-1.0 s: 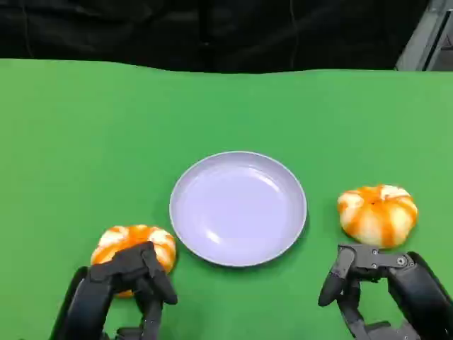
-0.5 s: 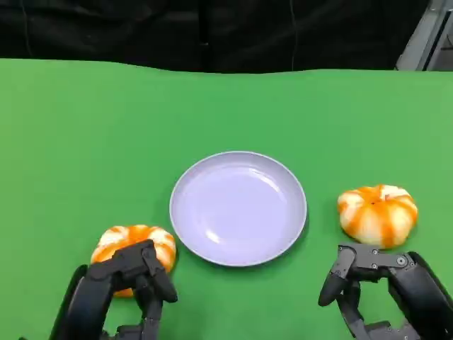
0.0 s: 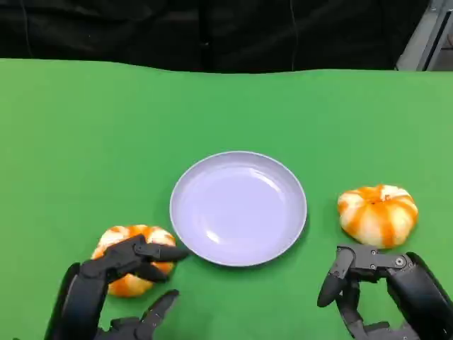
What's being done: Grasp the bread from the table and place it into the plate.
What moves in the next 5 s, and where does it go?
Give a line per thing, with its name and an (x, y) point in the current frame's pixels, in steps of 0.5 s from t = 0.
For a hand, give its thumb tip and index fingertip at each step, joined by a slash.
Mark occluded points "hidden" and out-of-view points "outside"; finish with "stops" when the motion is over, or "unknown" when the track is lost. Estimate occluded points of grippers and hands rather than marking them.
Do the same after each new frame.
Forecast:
orange-striped bread roll: (133, 260) (133, 260) (133, 260) (133, 260) (132, 259) (118, 263) (122, 232) (128, 224) (163, 203) (194, 191) (214, 193)
left robot hand: (176, 292)/(187, 253) (157, 307)/(149, 212) (154, 300)/(154, 210) (153, 285)/(159, 226) (151, 277)/(161, 239) (142, 280)/(141, 245) (148, 256)/(144, 225) (151, 251)/(150, 216) (181, 234)/(181, 197) (212, 220)/(215, 184) (227, 225)/(234, 191)

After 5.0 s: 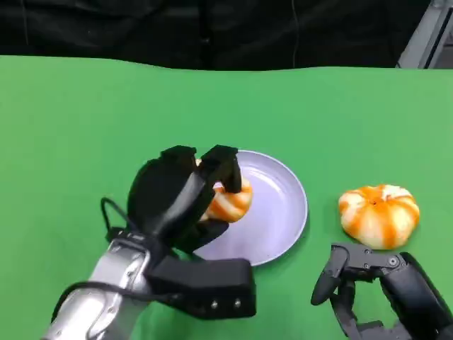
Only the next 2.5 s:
orange-striped bread roll: (214, 193) (228, 201) (234, 213) (235, 225) stops
left robot hand: (227, 225)/(234, 191) (234, 231)/(251, 193) (233, 236)/(260, 182) (224, 239)/(257, 163) (200, 245)/(225, 167) (186, 270)/(196, 208)

